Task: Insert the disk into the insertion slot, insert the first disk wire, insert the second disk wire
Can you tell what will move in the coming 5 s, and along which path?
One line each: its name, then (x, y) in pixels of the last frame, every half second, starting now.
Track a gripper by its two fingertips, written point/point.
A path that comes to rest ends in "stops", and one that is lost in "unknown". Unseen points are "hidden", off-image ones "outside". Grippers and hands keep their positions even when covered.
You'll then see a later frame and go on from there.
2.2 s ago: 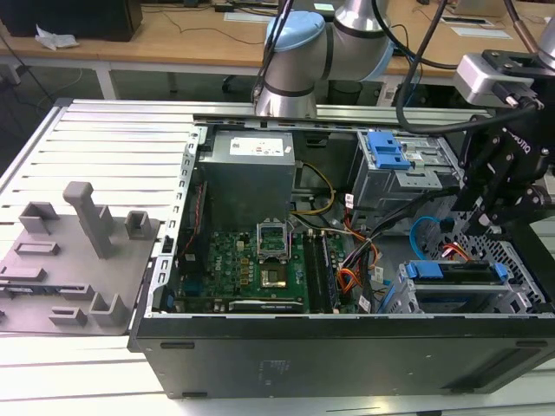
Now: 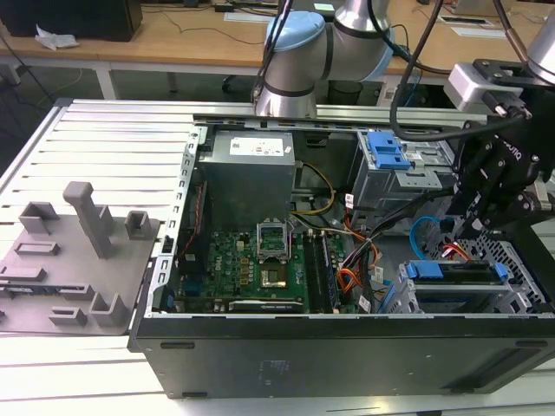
blue SATA cable: (426, 232) (426, 232) (426, 232) (426, 232) (427, 234) (428, 237) (430, 240) (433, 243) stops
gripper: (452, 215)/(463, 237) (446, 216)/(457, 237) (440, 220)/(451, 242) (437, 221)/(449, 242) (440, 226)/(445, 237) (443, 232)/(445, 236) (450, 251)/(452, 255) (453, 255)/(455, 260) (459, 256)/(461, 261) stops

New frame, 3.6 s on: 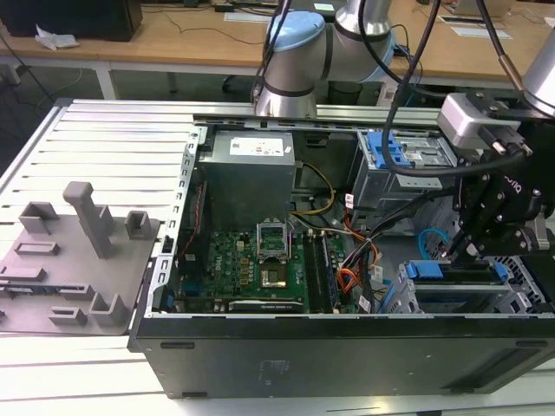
gripper: (454, 255)/(456, 260) (459, 257)/(461, 261) (458, 258)/(460, 263) (458, 258)/(461, 262) (457, 259)/(460, 263) (458, 260)/(460, 265) (459, 263)/(462, 267) (458, 265)/(460, 270) (457, 266)/(459, 271) (456, 263)/(461, 273) (464, 252)/(470, 262)

